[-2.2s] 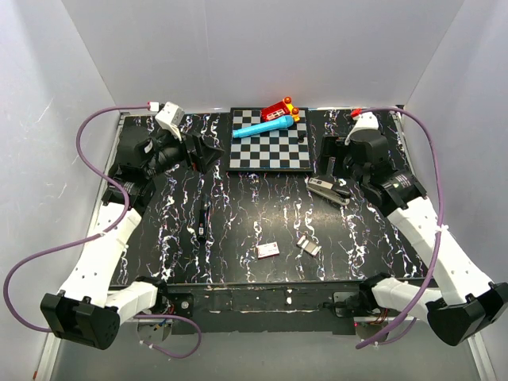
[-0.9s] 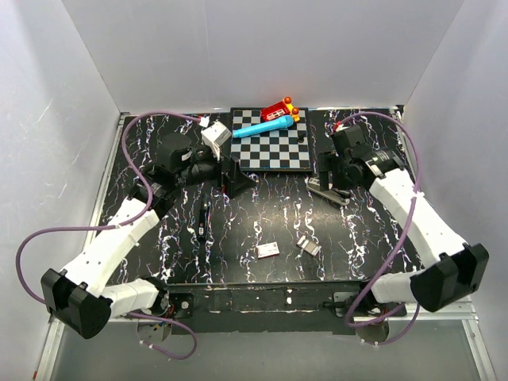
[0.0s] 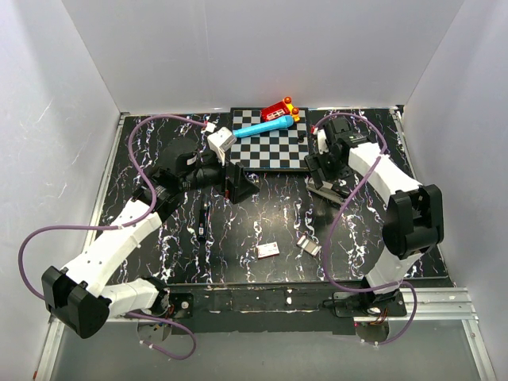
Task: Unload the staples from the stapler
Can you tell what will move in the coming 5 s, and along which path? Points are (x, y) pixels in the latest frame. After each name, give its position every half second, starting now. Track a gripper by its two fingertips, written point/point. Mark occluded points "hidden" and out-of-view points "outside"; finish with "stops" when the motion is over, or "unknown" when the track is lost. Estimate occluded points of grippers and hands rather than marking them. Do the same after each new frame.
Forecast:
grey and black stapler: (329, 191) (329, 191) (328, 192) (326, 196) (322, 199) (321, 200) (298, 198) (267, 195) (256, 204) (247, 210) (247, 210)
robot's left gripper: (242, 172)/(259, 188) (241, 171)/(259, 188) (241, 171)/(259, 188) (241, 171)/(259, 188) (240, 170)/(258, 188) (239, 169)/(257, 187) (237, 168)/(256, 187) (227, 174)/(244, 198) (214, 189)/(232, 213) (209, 193)/(227, 216) (205, 195)/(225, 219)
robot's right gripper: (318, 187)/(340, 179) (320, 192)/(340, 184) (320, 192)/(340, 185) (319, 196)/(334, 191) (320, 202)/(328, 199) (321, 204)/(327, 201) (306, 195)/(311, 191) (269, 196)/(272, 191) (257, 205)/(259, 199) (248, 212)/(250, 206) (244, 210)/(247, 197)

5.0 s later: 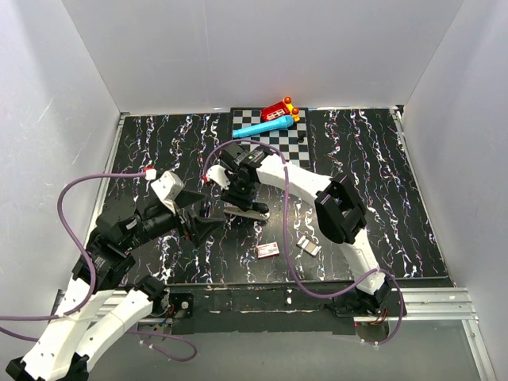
robot's left gripper: (206, 195)/(225, 219) (209, 188)/(229, 212) (233, 182)/(246, 208) (249, 189)/(253, 215) (253, 189)/(256, 214) (257, 192)/(259, 214) (258, 201)/(259, 208) (260, 195)/(262, 200) (256, 195)/(262, 200) (249, 199)/(259, 208) (254, 191)/(264, 200)
robot's right gripper: (244, 210)/(247, 198) (264, 189)/(276, 169) (291, 200)/(312, 183) (294, 212)/(315, 196) (288, 220)/(307, 204) (284, 221)/(303, 204) (284, 223)/(303, 205) (285, 222)/(304, 205) (285, 223)/(305, 206) stops

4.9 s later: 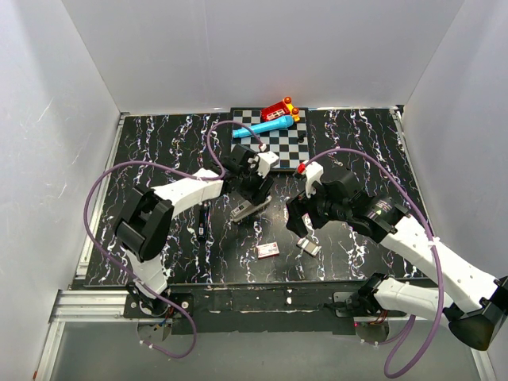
grey and black stapler: (251, 207) (251, 207) (251, 207) (251, 207) (254, 201) (257, 190) (253, 190) (251, 202) (248, 226) (247, 231) (247, 231)
robot's left gripper: (254, 191)/(264, 201) (258, 187)/(267, 196) (258, 189)/(266, 197) (261, 194)/(264, 198) (263, 193)/(267, 197) (265, 171)/(270, 176) (254, 170)/(259, 175) (253, 187)/(257, 192) (256, 214)/(257, 221) stops
robot's right gripper: (287, 225)/(307, 209) (286, 225)/(306, 209) (286, 226)/(306, 209) (285, 225)/(305, 209) (287, 222)/(308, 206) (288, 210)/(310, 193) (292, 198)/(315, 180) (281, 205)/(296, 180) (276, 222)/(279, 197) (265, 221)/(266, 198) (259, 223)/(259, 206)

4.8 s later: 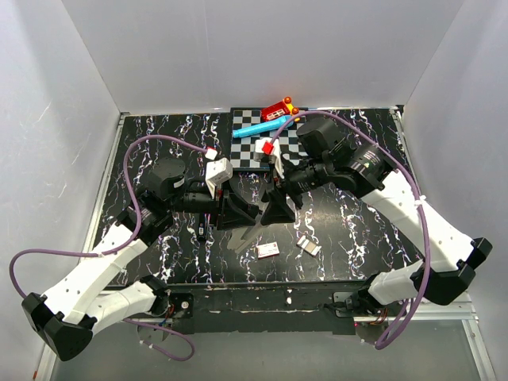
grey and black stapler: (247, 231) (247, 231) (247, 231) (248, 229) (249, 227) (250, 226) (251, 225) (250, 216) (250, 210) (249, 208) (247, 204)
robot's left gripper: (256, 214)/(256, 221) (257, 213)/(257, 220) (258, 213)/(258, 220) (255, 206)/(256, 214) (260, 205)/(260, 213) (261, 207)/(262, 214) (261, 207)/(262, 215) (259, 197)/(261, 204) (256, 188)/(259, 193) (253, 184)/(257, 189) (250, 179)/(255, 184)
robot's right gripper: (260, 222)/(261, 201) (257, 224)/(257, 214) (260, 226)/(259, 215) (269, 237)/(269, 227) (267, 225)/(268, 222) (269, 223)/(271, 211) (270, 214)/(274, 200) (267, 188)/(267, 188) (261, 181)/(261, 181) (257, 181)/(257, 181) (254, 183)/(254, 183)

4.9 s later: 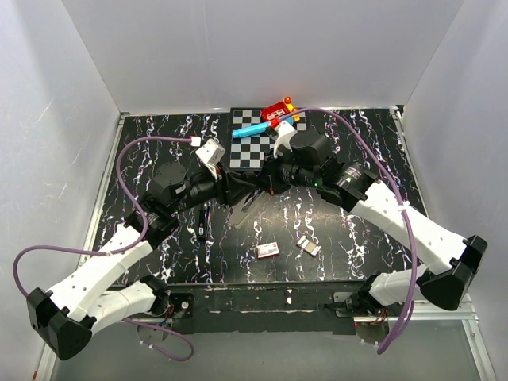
grey and black stapler: (248, 204) (246, 202) (244, 197) (244, 192) (244, 186) (242, 183) (240, 183) (239, 182) (238, 181) (233, 181) (228, 184)
robot's left gripper: (250, 180)/(255, 184) (247, 174)/(252, 178) (243, 168)/(249, 172) (242, 161)/(249, 163) (242, 154)/(248, 156) (241, 137)/(248, 139) (243, 138)/(250, 140) (246, 134)/(253, 136) (240, 137)/(247, 138) (230, 141)/(237, 144) (223, 145)/(230, 148)
robot's right gripper: (254, 182)/(254, 182) (255, 186)/(255, 186) (254, 185)/(254, 185) (253, 184)/(253, 184) (251, 185)/(251, 185) (249, 196)/(249, 196) (240, 197)/(240, 197) (235, 201)/(235, 201) (243, 196)/(243, 196) (264, 187)/(264, 187) (266, 205)/(266, 205)

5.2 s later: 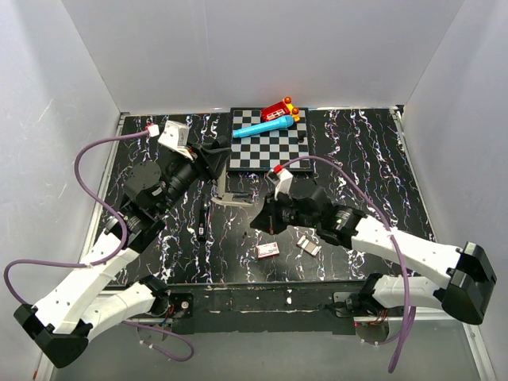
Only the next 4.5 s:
grey and black stapler: (227, 184) (226, 186) (226, 189) (228, 193) (230, 195) (240, 214) (248, 231) (247, 228) (250, 228) (255, 229)
robot's left gripper: (222, 144)/(229, 147) (220, 145)/(227, 147) (216, 152)/(223, 154) (222, 166)/(228, 169) (226, 174)/(232, 177) (244, 195)/(247, 202) (252, 213)/(252, 222) (254, 213)/(253, 222) (259, 211)/(258, 220) (262, 221)/(261, 228)
robot's right gripper: (251, 223)/(251, 223) (241, 225)/(241, 225) (243, 208)/(243, 208) (249, 196)/(249, 196) (256, 187)/(258, 186) (266, 200)/(266, 200) (267, 238)/(267, 238) (255, 234)/(255, 234) (251, 232)/(251, 232) (258, 240)/(258, 240)

